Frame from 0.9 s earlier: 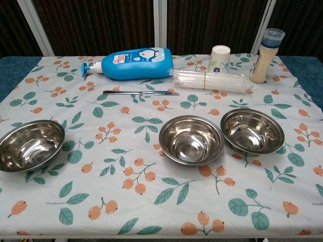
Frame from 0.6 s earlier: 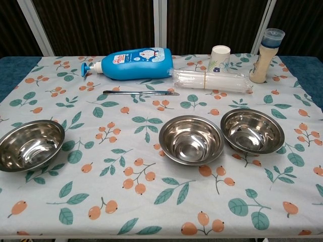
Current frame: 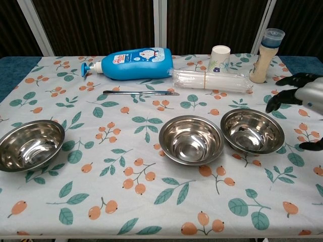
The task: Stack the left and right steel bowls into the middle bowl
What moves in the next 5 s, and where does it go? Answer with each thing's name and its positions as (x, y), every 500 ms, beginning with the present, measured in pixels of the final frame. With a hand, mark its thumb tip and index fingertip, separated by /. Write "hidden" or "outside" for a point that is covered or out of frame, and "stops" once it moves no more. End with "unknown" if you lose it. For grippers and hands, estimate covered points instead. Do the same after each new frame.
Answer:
steel bowl: (252, 132) (252, 132) (252, 132) (249, 123) (257, 109) (204, 119) (193, 130) (190, 138) (191, 140) stops
right robot hand: (299, 146)/(267, 112) (281, 164)/(251, 135) (264, 160)/(250, 141) (255, 144)/(260, 141) (257, 137)/(270, 132) (210, 147)/(223, 142) (214, 155)/(186, 127) (217, 150)/(166, 110) (223, 128)/(173, 78) (245, 86)/(210, 34) (261, 61)/(236, 8)

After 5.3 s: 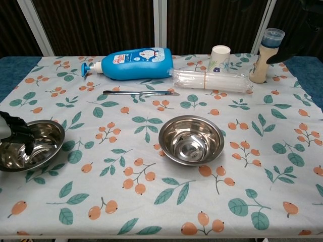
steel bowl: (30, 146) (32, 144) (41, 143) (41, 145) (49, 136) (90, 120) (155, 112) (191, 116) (196, 124) (191, 133) (192, 138)
left robot hand: (0, 169)/(28, 154) (9, 168)/(20, 157) (24, 167)/(21, 161) (21, 172)/(21, 164) (32, 165)/(30, 157) (73, 149)/(70, 141) (136, 141)/(132, 134) (169, 145)/(168, 138) (170, 143)/(176, 131) (162, 131)/(175, 110) outside
right robot hand: (266, 62)/(242, 10) (273, 65)/(254, 12) (279, 64)/(262, 15) (284, 65)/(262, 16) (286, 61)/(264, 11) (288, 54)/(266, 4) outside outside outside outside outside

